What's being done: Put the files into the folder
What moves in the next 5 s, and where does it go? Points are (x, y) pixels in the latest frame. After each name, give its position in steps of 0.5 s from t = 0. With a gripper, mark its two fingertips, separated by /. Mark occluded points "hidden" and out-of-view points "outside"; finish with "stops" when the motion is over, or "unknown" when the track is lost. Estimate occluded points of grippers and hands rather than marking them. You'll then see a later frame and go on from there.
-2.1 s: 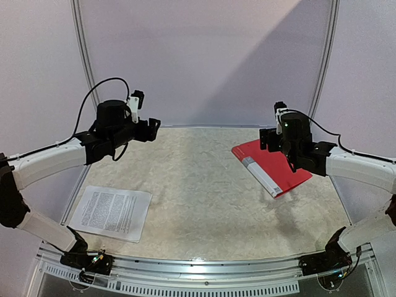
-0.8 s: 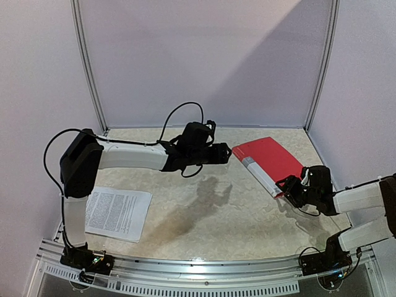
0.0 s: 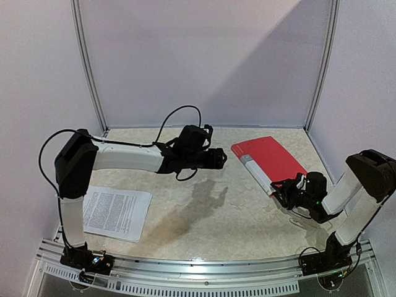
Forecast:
red folder: (270, 165) (261, 154) (241, 159) (234, 170) (227, 175) (221, 181) (221, 189) (222, 198) (221, 203) (221, 201) (222, 199)
robot's left gripper: (209, 158)/(226, 158) (206, 154)/(223, 156) (182, 134)/(202, 132) (173, 157)/(190, 148) (174, 164)/(178, 162) (179, 166)/(179, 166) (181, 170)/(181, 170) (164, 187)/(174, 186) (150, 155)/(168, 157) (201, 157)/(209, 157) (208, 179)/(215, 178)
robot's right gripper: (272, 183)/(274, 191) (266, 179)/(266, 179) (242, 188)/(243, 188) (225, 212)/(229, 207) (224, 221)/(229, 210) (233, 193)/(243, 182) (248, 187)/(258, 181) (249, 196)/(258, 192) (252, 202)/(261, 198) (245, 187)/(254, 184) (233, 197)/(238, 196)

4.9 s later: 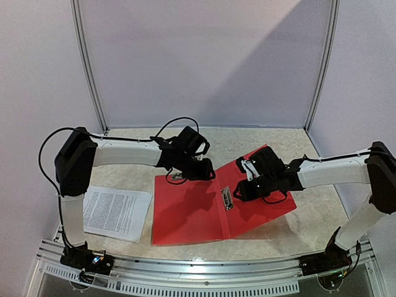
robot's left gripper: (207, 177)/(215, 177) (212, 185)/(217, 184) (215, 192)/(220, 191) (218, 192)/(219, 192) stops
robot's right gripper: (233, 195)/(239, 193) (229, 202)/(234, 202) (228, 206)/(231, 206) (226, 207)/(230, 207) (225, 205)/(228, 205) (224, 206)/(227, 206) (225, 209)/(227, 209) (226, 212)/(227, 212) (226, 212)/(226, 212) (226, 213)/(229, 213) (226, 209)/(229, 210)

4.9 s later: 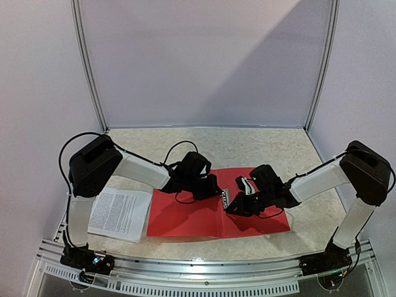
robot's right gripper: (227, 210)/(230, 211) (226, 207)/(229, 208) (224, 206)/(226, 207) (225, 204)/(226, 205) (225, 203)/(226, 204) (223, 204)/(224, 204) (222, 205)/(224, 205) (222, 205)/(223, 206) (221, 206)/(221, 206) (222, 205)/(222, 205) (230, 188)/(234, 189)

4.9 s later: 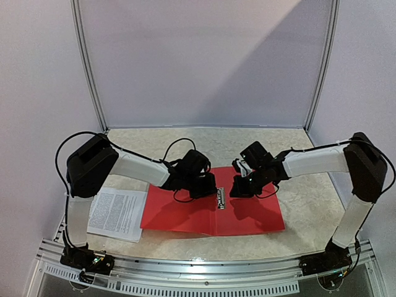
robot's left gripper: (217, 191)/(217, 191) (215, 188)/(217, 187) (213, 190)/(215, 189) (214, 193)/(214, 193) (214, 194)/(214, 194) (214, 195)/(215, 195) (216, 195)/(216, 195) (216, 194)/(216, 194) (216, 195)/(216, 195) (214, 195)/(215, 195) (212, 185)/(220, 187)
robot's right gripper: (230, 194)/(233, 195) (233, 190)/(237, 190) (226, 204)/(229, 205) (221, 210)/(224, 210) (219, 209)/(220, 209) (219, 209)/(219, 209) (221, 211)/(221, 211) (223, 205)/(224, 206) (227, 199)/(229, 199) (228, 177)/(234, 178) (247, 182)/(254, 182)

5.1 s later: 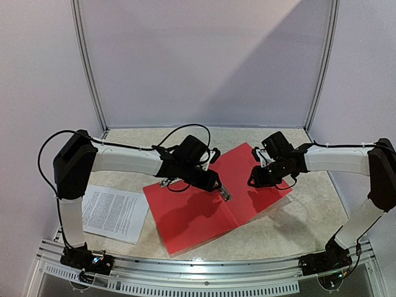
robot's left gripper: (213, 184)/(221, 187) (218, 182)/(225, 187) (215, 188)/(220, 193) (204, 167)/(209, 171) (207, 164)/(213, 169) (226, 189)/(228, 199) (215, 176)/(218, 185) (208, 169)/(211, 176) (168, 165)/(185, 171) (145, 208)/(162, 207) (143, 211)/(161, 209)
robot's right gripper: (249, 183)/(255, 183) (253, 196)/(259, 196) (249, 207)/(253, 208) (250, 209)/(254, 210) (254, 213)/(259, 215) (252, 214)/(257, 215) (251, 214)/(256, 215) (249, 214)/(254, 215) (249, 207)/(254, 207) (249, 204)/(254, 204) (250, 203)/(256, 204)

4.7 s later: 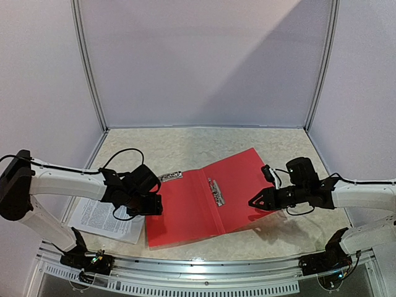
red folder: (211, 199) (220, 198) (228, 197) (235, 195) stops
printed paper sheets: (111, 213) (114, 212) (117, 212) (120, 212) (120, 212) (120, 212) (120, 212) (120, 212) (120, 211) (120, 210) (118, 206)
robot's left gripper: (145, 210)/(162, 209) (146, 209)/(163, 207) (161, 199)/(177, 198) (165, 194)/(182, 194) (120, 198)/(138, 193) (115, 190)/(130, 182) (118, 179)/(131, 173) (119, 182)/(132, 175) (119, 181)/(132, 175) (119, 181)/(131, 175) (114, 178)/(124, 169)
robot's right gripper: (249, 203)/(255, 204) (250, 203)/(256, 203) (251, 204)/(258, 204) (251, 204)/(257, 204) (208, 193)/(215, 191) (156, 222)/(159, 215) (155, 237)/(155, 231) (157, 235)/(157, 229) (155, 233)/(155, 229) (152, 229)/(152, 229) (159, 206)/(159, 206)

